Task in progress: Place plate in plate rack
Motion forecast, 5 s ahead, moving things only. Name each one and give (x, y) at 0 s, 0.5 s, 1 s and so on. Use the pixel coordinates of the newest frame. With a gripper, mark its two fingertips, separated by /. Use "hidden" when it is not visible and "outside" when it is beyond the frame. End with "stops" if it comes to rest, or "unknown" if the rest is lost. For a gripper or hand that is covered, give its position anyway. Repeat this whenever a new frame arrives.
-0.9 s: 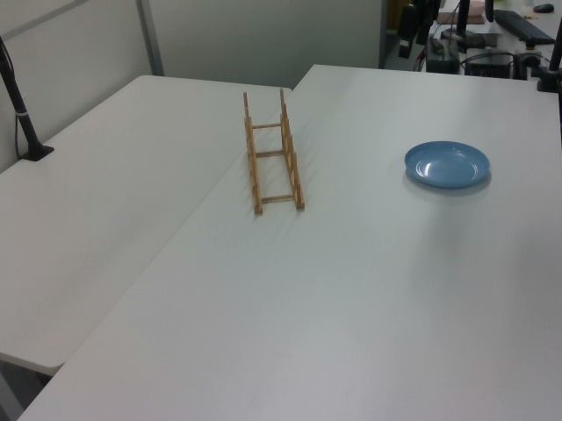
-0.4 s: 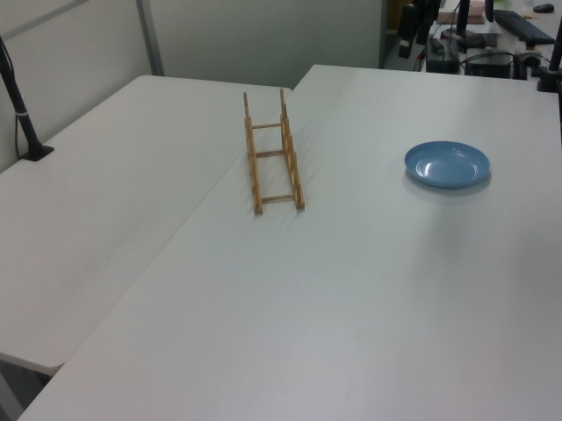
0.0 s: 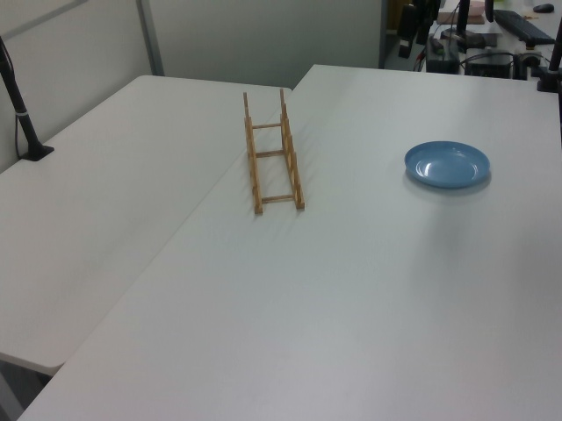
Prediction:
blue plate: (447, 164) (447, 164) (447, 164) (447, 164) (447, 164) (447, 164) (422, 164) (410, 143) (374, 98) (337, 60) (303, 41)
gripper: (419, 45)/(403, 58) (420, 45)/(409, 59) (444, 56)/(443, 73) (452, 100)/(452, 116) (446, 130)/(443, 144) (442, 142)/(437, 151) (431, 147)/(430, 148) (423, 124)/(422, 124) (401, 71)/(401, 71) (360, 34)/(359, 35) (334, 12)/(333, 13)

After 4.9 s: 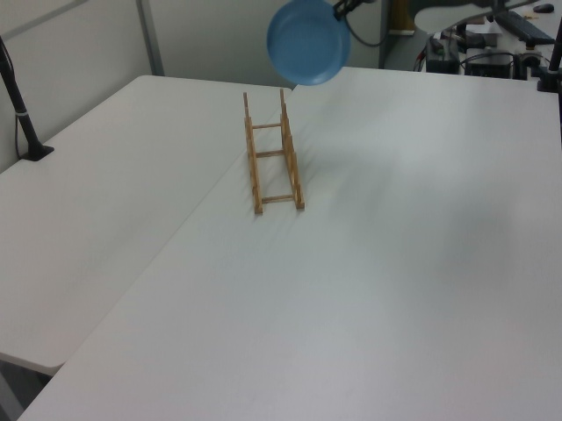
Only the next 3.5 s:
blue plate: (308, 41) (283, 41) (269, 50) (264, 68) (272, 90) stops
gripper: (338, 16)/(337, 17) (315, 16)/(314, 17) (300, 27)/(299, 28) (295, 45)/(294, 46) (297, 50)/(290, 57) (306, 41)/(284, 57) (317, 7)/(283, 7) (364, 31)/(325, 27)

